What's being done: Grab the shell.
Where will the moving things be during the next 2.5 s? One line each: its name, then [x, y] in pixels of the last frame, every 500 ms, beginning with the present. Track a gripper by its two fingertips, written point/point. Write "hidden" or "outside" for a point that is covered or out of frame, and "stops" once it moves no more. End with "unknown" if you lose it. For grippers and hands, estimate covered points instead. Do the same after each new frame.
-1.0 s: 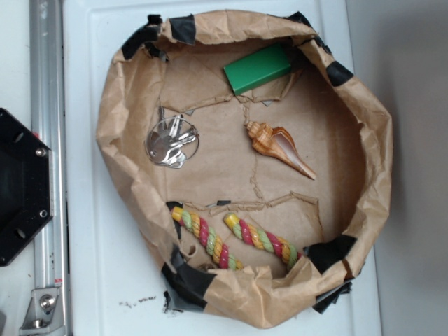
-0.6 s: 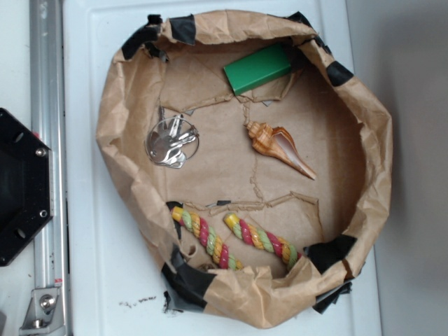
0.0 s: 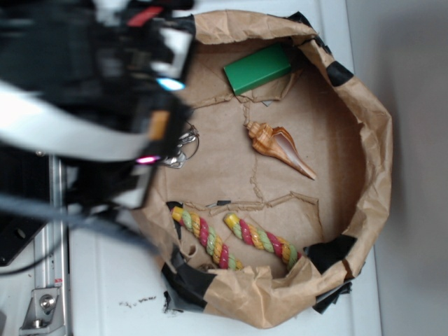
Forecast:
orange-brown conch shell: [277, 146] [277, 146] [277, 146] [277, 147] [279, 148] [300, 137]
black robot gripper: [140, 181]/[174, 74] [220, 164]/[256, 89] [248, 158]/[281, 105] [259, 160]/[287, 119] [267, 155]/[286, 130] [283, 155]/[298, 118]

